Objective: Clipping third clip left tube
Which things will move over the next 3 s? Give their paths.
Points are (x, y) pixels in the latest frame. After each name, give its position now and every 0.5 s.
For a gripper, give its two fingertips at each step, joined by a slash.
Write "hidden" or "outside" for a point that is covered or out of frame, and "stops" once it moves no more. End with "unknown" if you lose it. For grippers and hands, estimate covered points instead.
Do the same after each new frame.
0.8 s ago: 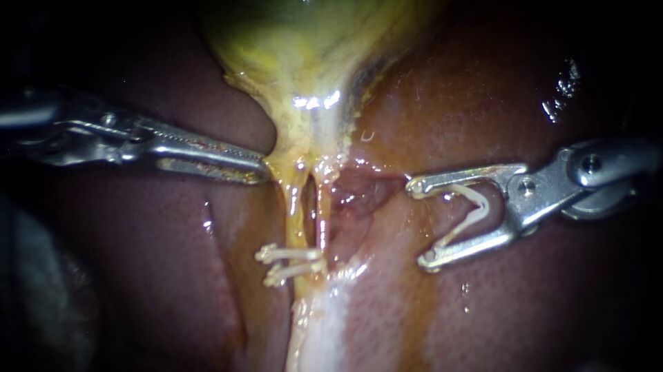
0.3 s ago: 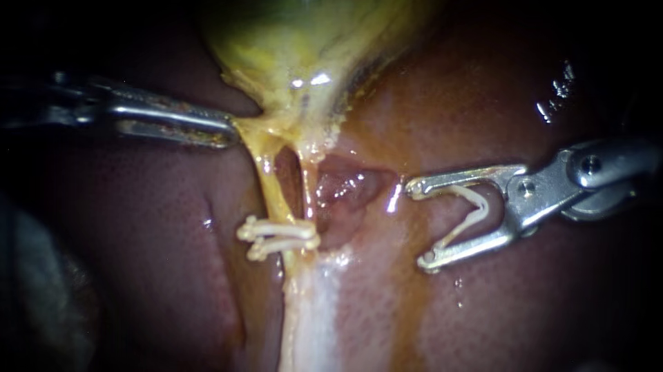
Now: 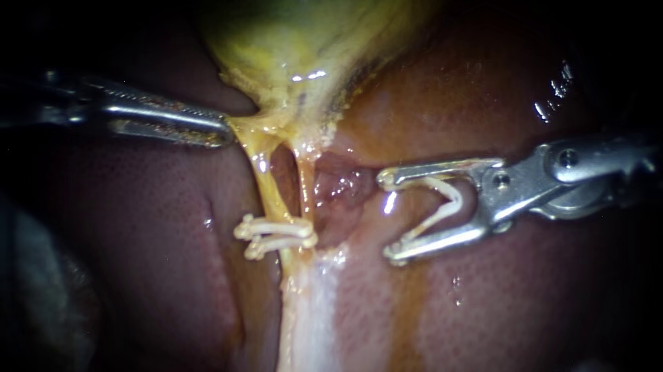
white surgical clip: (430, 212) (341, 198) (314, 199) (287, 200) (266, 188) (254, 177) (261, 182)
left gripper: (233, 123)/(230, 139) (238, 127)/(235, 144) (240, 128)/(236, 145) stops
right gripper: (381, 178)/(388, 254) (302, 167)/(290, 229) (277, 173)/(265, 227) (252, 178)/(241, 225) (228, 167)/(215, 211) (215, 161)/(203, 192) (219, 175)/(214, 190)

